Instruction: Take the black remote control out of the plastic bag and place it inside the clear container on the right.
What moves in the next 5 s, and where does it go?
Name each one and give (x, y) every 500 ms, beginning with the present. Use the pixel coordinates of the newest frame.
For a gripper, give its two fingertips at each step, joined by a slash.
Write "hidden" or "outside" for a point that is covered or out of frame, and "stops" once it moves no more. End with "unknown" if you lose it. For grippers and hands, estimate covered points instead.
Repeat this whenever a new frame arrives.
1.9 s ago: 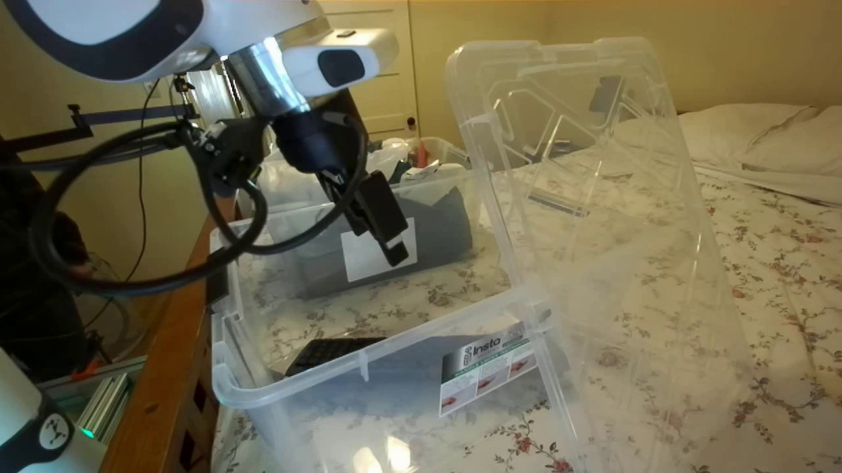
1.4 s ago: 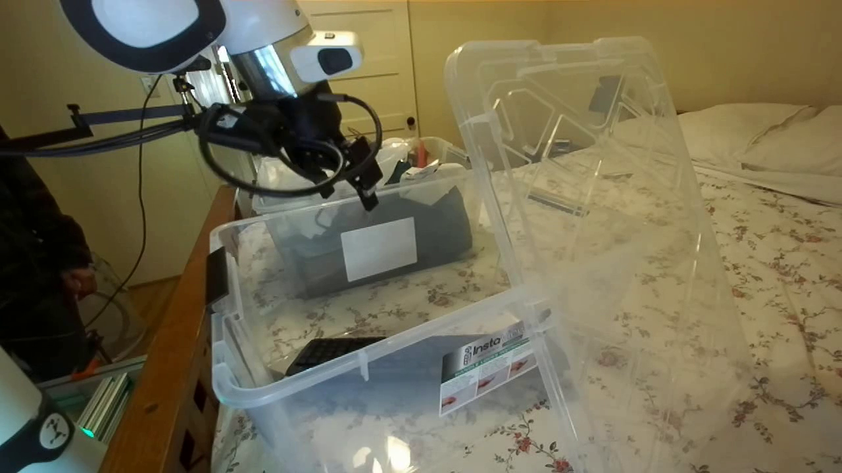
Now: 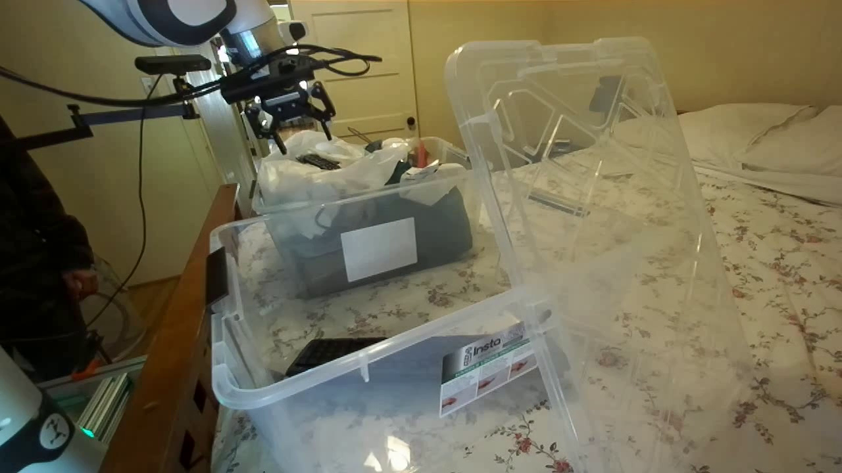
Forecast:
black remote control: (318, 163) (318, 163) (318, 163) (318, 163) (318, 163) (318, 163) (319, 163) (323, 157) (324, 126) (331, 79) (345, 56)
white plastic bag: (325, 180) (325, 180) (325, 180) (325, 180) (325, 180) (325, 180) (325, 180) (325, 179) (325, 172) (322, 160) (322, 158)
gripper: (328, 138)/(287, 151) (321, 129)/(286, 146) (341, 151)/(319, 163) (351, 144)/(335, 154) (355, 152)/(337, 160) (349, 169)/(331, 177) (342, 173)/(322, 181) (343, 172)/(330, 178) (341, 134)/(328, 141) (339, 74)/(325, 84) (359, 53)/(345, 66)

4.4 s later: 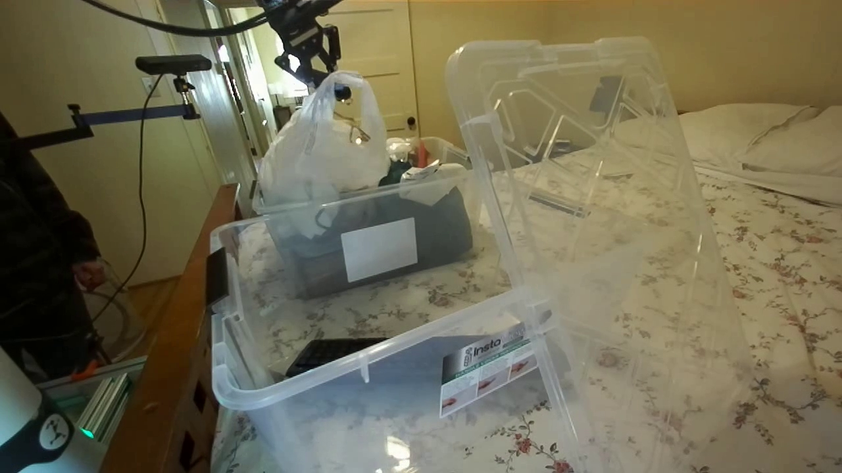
black remote control: (328, 84) (344, 59) (350, 43) (338, 51) (322, 68) (340, 45) (366, 13) hidden hidden hidden (385, 146)
gripper: (338, 84)/(324, 94) (354, 59)/(340, 71) (359, 23)/(346, 40) (362, 44)/(350, 58) (320, 69)/(309, 80) (339, 24)/(330, 38) outside/(358, 8) outside outside/(373, 7) (389, 66)/(386, 90) (392, 148)/(383, 168)

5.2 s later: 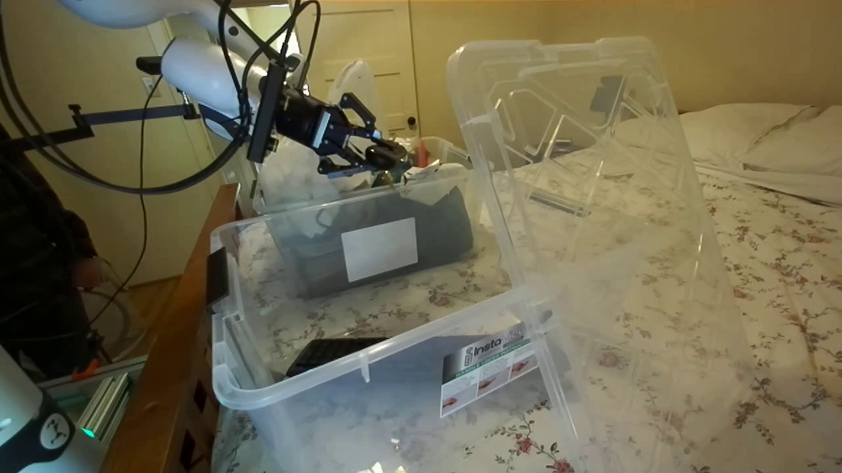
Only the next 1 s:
black remote control: (387, 158) (396, 203) (391, 252)
gripper: (392, 149)/(384, 170) (403, 207)/(389, 223) (394, 254)/(377, 263)

